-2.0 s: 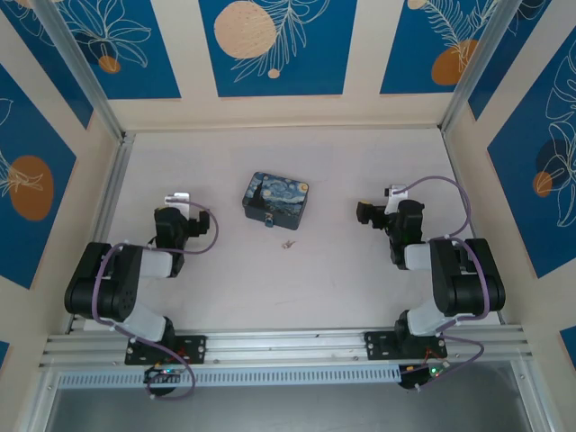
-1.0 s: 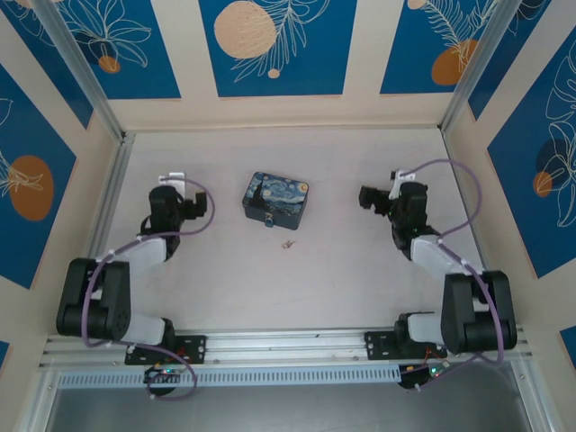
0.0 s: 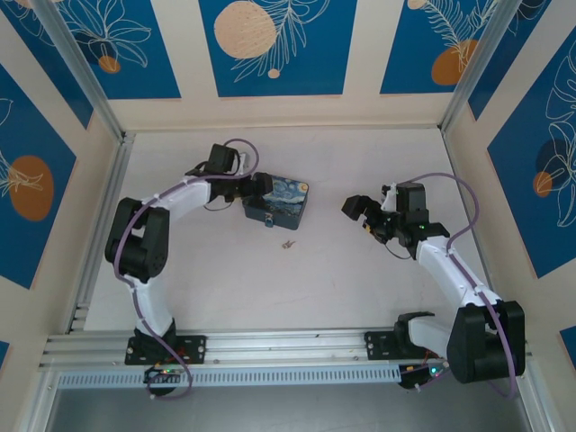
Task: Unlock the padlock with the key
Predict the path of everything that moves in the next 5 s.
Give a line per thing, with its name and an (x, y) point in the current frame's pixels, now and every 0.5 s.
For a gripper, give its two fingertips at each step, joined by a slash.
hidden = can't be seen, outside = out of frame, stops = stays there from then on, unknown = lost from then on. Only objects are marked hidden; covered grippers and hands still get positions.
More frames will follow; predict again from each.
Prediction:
small blue padlock: (269, 221) (275, 223) (284, 225) (284, 225) hidden hidden hidden (284, 225) stops
small keys on a ring: (288, 244) (288, 244) (288, 244) (288, 244) (288, 244) hidden hidden (311, 257) stops
robot's left gripper: (245, 194)/(269, 188) (251, 210)/(275, 204) (241, 207)/(269, 201) (207, 205)/(236, 194) (199, 211)/(227, 198) (200, 213)/(228, 200) (199, 212)/(227, 199) (201, 211)/(228, 198) (207, 213)/(233, 199) (214, 216)/(240, 203) (215, 217)/(241, 204)
robot's right gripper: (344, 208)/(363, 224) (331, 206)/(353, 222) (313, 213)/(334, 224) (288, 230)/(307, 234) (283, 236)/(298, 237) (286, 240)/(294, 240) (291, 247)/(292, 247) (305, 256)/(320, 258) (302, 245)/(320, 247) (299, 248)/(313, 249) (303, 257)/(317, 258)

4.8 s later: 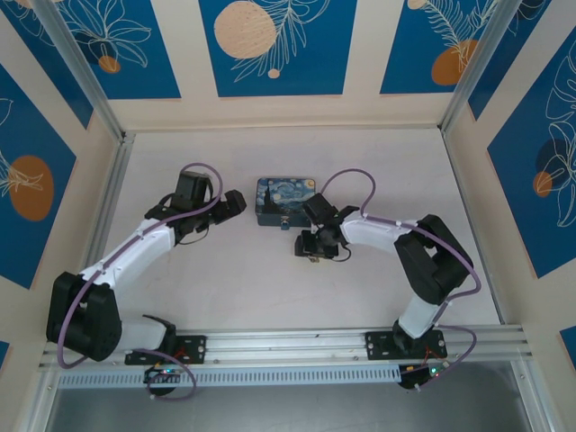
robot's left gripper: (215, 217)/(241, 204) (215, 217)/(241, 204) (215, 217)/(242, 203) (216, 213)/(242, 200) (216, 212)/(242, 199) (217, 213)/(244, 201) (217, 213)/(244, 201) (217, 213)/(244, 201) (229, 213)/(252, 198) (272, 220)/(288, 209) (290, 225)/(301, 218)
robot's right gripper: (301, 253)/(315, 253) (298, 264)/(312, 264) (301, 252)/(316, 250) (304, 261)/(316, 257) (306, 263)/(318, 259) (309, 265)/(320, 261) (312, 263)/(319, 260) (314, 258)/(314, 258) (311, 239)/(311, 239) (308, 232)/(308, 232) (305, 237)/(305, 237)

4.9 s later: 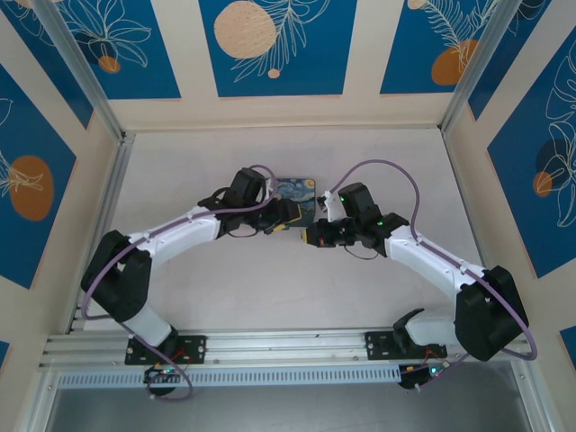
robot's left gripper: (288, 224)/(300, 217) (294, 229)/(303, 224) (300, 229)/(304, 227) (303, 227)/(303, 227) (299, 211)/(299, 211) (262, 216)/(285, 211) (256, 217)/(282, 211) (244, 215)/(272, 206) stops
robot's right gripper: (305, 237)/(305, 237) (304, 238)/(304, 238) (305, 238)/(305, 238) (305, 236)/(309, 236) (316, 213)/(331, 220) (309, 253)/(323, 257) (311, 248)/(321, 253) (307, 253)/(317, 258) (308, 253)/(316, 257) (313, 256)/(313, 256) (318, 253)/(318, 253)

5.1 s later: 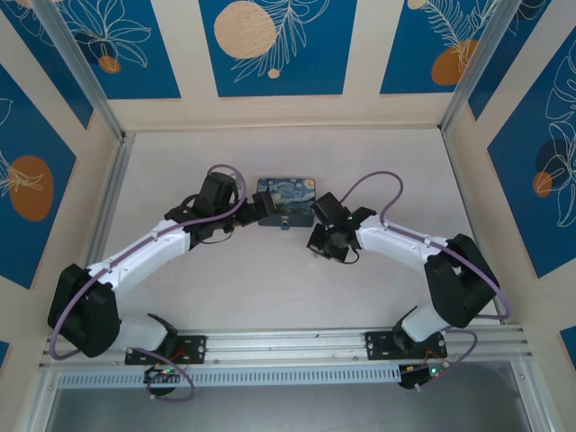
small keys on a ring: (317, 255) (321, 268) (323, 275) (323, 275) (323, 275) (323, 278) (324, 281) hidden (329, 284) (328, 286) (325, 289)
robot's right gripper: (319, 250)/(319, 250) (318, 250)/(318, 250) (316, 258)/(332, 264) (309, 265)/(327, 265) (308, 268)/(325, 265) (306, 274)/(321, 271) (309, 284)/(326, 278) (319, 287)/(335, 281) (319, 285)/(331, 279) (321, 285)/(330, 282) (325, 283)/(325, 283)

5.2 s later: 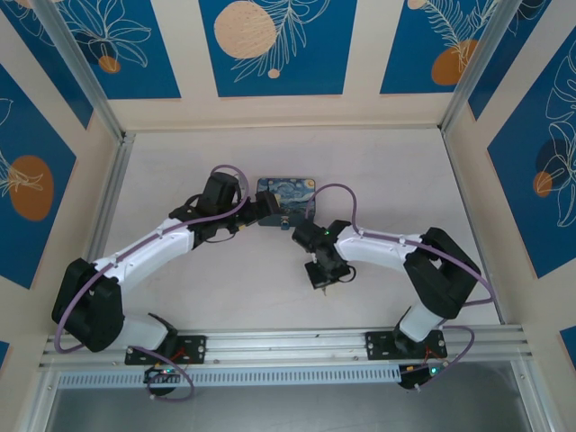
small keys on a ring: (324, 290) (312, 265) hidden (300, 211) stops
robot's left gripper: (250, 218)/(274, 205) (251, 218)/(275, 204) (267, 215)/(285, 196) (289, 217)/(295, 194) (301, 211)/(302, 189) (303, 206)/(302, 189) (301, 206)/(301, 192) (301, 209)/(302, 193) (303, 211)/(304, 193) (304, 207)/(305, 194) (303, 206)/(304, 196)
robot's right gripper: (325, 282)/(325, 282) (318, 258)/(318, 258) (314, 222)/(314, 222) (304, 206)/(304, 206) (302, 201)/(302, 201) (303, 202)/(303, 202) (306, 204)/(306, 204) (306, 204)/(306, 204) (304, 201)/(304, 201) (304, 209)/(304, 209) (307, 206)/(307, 206)

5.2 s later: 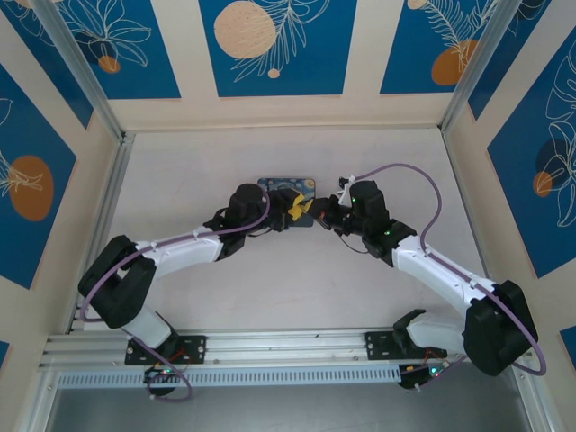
small keys on a ring: (301, 210) (301, 209) (301, 208) (296, 203) (290, 196) (284, 190) stops
robot's left gripper: (303, 205)/(303, 197) (302, 203)/(302, 200) (301, 203)/(301, 203) (296, 201)/(296, 201) (288, 183)/(288, 183) (281, 185)/(281, 185) stops
robot's right gripper: (308, 207)/(308, 207) (308, 208)/(308, 208) (309, 207)/(309, 207) (323, 196)/(331, 204) (308, 189)/(312, 197) (293, 187)/(296, 193) (288, 188)/(291, 193) (283, 190)/(286, 195) (282, 186)/(284, 189) stops

